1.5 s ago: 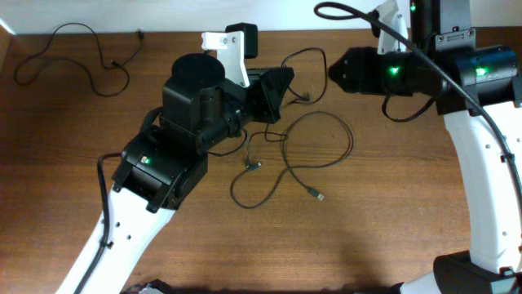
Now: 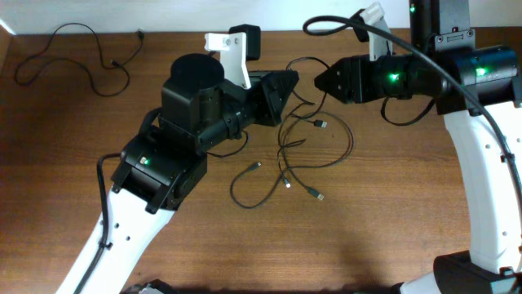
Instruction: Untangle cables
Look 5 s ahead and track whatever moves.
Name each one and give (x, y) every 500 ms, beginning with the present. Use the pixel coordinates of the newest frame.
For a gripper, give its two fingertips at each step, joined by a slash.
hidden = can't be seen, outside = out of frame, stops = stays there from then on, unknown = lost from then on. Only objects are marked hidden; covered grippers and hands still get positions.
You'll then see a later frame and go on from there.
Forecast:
thin black USB cable: (299, 114) (294, 113) (297, 113) (309, 116) (311, 117) (310, 119) (309, 119) (308, 117) (307, 114) (307, 111) (307, 107)
robot's left gripper: (294, 76)/(295, 76) (290, 79)/(300, 80) (245, 84)/(288, 84) (239, 87)/(281, 86) (262, 89)/(299, 106) (289, 92)/(316, 120) (294, 83)/(322, 102) (301, 93)/(325, 105) (293, 78)/(314, 87) (295, 58)/(313, 66) (298, 59)/(313, 65)
robot's right gripper: (318, 82)/(331, 79) (323, 77)/(323, 77) (322, 76)/(322, 76) (348, 82)/(348, 82) (339, 84)/(339, 84) (341, 88)/(341, 88) (338, 88)/(338, 88) (338, 84)/(338, 84) (338, 84)/(338, 84) (338, 84)/(338, 84) (338, 75)/(338, 75)

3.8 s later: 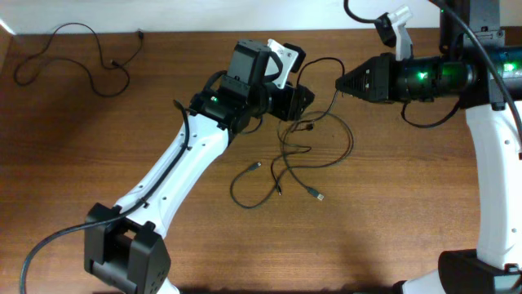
thin black USB cable: (307, 116) (307, 112) (307, 108) (312, 101) (316, 97) (305, 84) (295, 83) (297, 91) (294, 85) (307, 92) (310, 93)
robot's left gripper: (292, 88)/(313, 97) (295, 67)/(313, 75) (298, 57)/(313, 64) (298, 61)/(314, 68) (305, 66)/(307, 67) (302, 47)/(302, 47) (291, 19)/(291, 19) (284, 32)/(284, 32) (295, 44)/(295, 44) (310, 54)/(310, 54) (312, 56)/(312, 56)
robot's right gripper: (338, 84)/(338, 84) (338, 84)/(338, 84) (337, 83)/(337, 83) (356, 67)/(356, 67) (357, 68)/(357, 68) (397, 83)/(397, 83) (393, 85)/(402, 89) (341, 83)/(359, 81) (316, 85)/(334, 77) (320, 80)/(329, 76) (322, 79)/(328, 76)

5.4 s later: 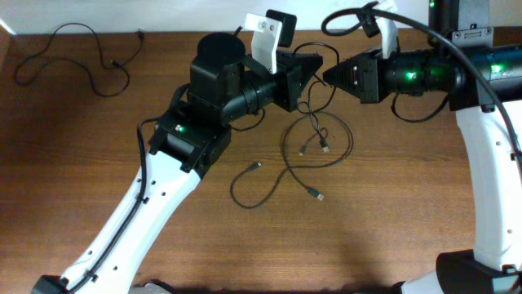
thin black USB cable: (317, 96) (311, 102) (308, 102) (315, 101) (330, 100) (341, 111) (341, 109) (342, 109) (344, 111) (342, 110) (337, 88)
robot's left gripper: (318, 61)/(318, 61) (298, 59)/(312, 63) (300, 64)/(315, 69) (307, 67)/(308, 68) (307, 51)/(307, 51) (279, 24)/(279, 24) (273, 49)/(295, 60) (308, 96)/(326, 113) (328, 105)/(338, 116) (337, 106)/(341, 110) (341, 90)/(341, 90)
robot's right gripper: (325, 76)/(325, 76) (322, 77)/(322, 77) (321, 76)/(321, 76) (338, 66)/(338, 66) (365, 87)/(365, 87) (386, 87)/(387, 87) (384, 82)/(384, 82) (383, 82)/(384, 82) (383, 82)/(384, 82) (383, 82)/(384, 82) (381, 87)/(386, 88)

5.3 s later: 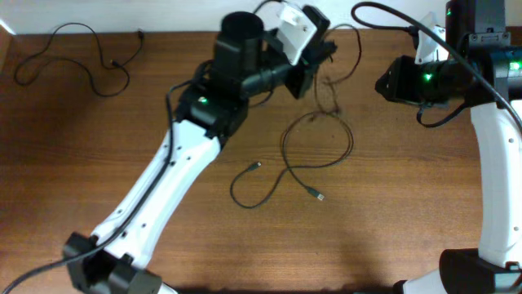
thin black USB cable: (334, 73) (318, 80) (252, 62) (175, 63) (141, 71) (120, 90) (94, 110) (73, 125) (66, 124) (67, 123) (81, 122)
robot's left gripper: (334, 49)/(334, 49) (320, 31)/(320, 31) (255, 5)/(255, 5) (156, 13)/(156, 13) (125, 31)/(125, 31) (85, 58)/(85, 58) (47, 97)/(47, 97) (4, 112)/(20, 103) outside/(33, 106) outside/(29, 103) outside/(24, 135)

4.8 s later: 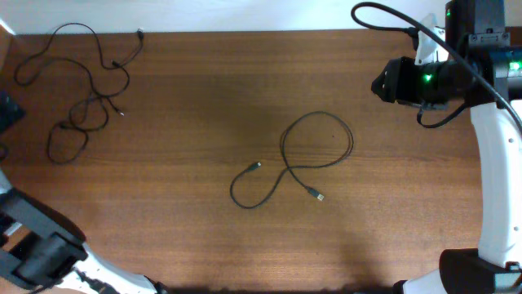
thin black USB cable: (82, 122) (81, 122) (81, 122) (81, 122) (81, 122) (78, 124) (76, 125) (74, 127) (72, 129) (70, 132) (68, 134)
robot's left gripper: outside/(16, 106) (29, 120)/(49, 101) (67, 105)/(87, 81) (82, 123)/(90, 92) (99, 133)/(103, 112) (85, 136)/(85, 136) (51, 151)/(54, 149) (32, 130)/(65, 106) (71, 115)/(92, 95) (37, 113)/(60, 83) outside/(20, 162)

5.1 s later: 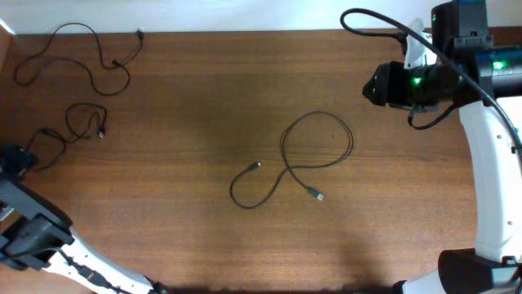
thin black USB cable: (68, 135) (69, 130) (71, 125) (72, 122) (72, 122) (72, 122) (72, 122) (72, 122) (72, 122) (74, 124) (80, 127)
robot's left gripper: (4, 192)/(29, 167) (22, 173)/(34, 161) (16, 157)/(16, 157) outside/(18, 114) (31, 126)/(44, 101) (83, 125)/(98, 98) (74, 129)/(85, 113) (85, 127)/(85, 127) (82, 131)/(82, 131) (85, 138)/(85, 138) (93, 141)/(93, 141)

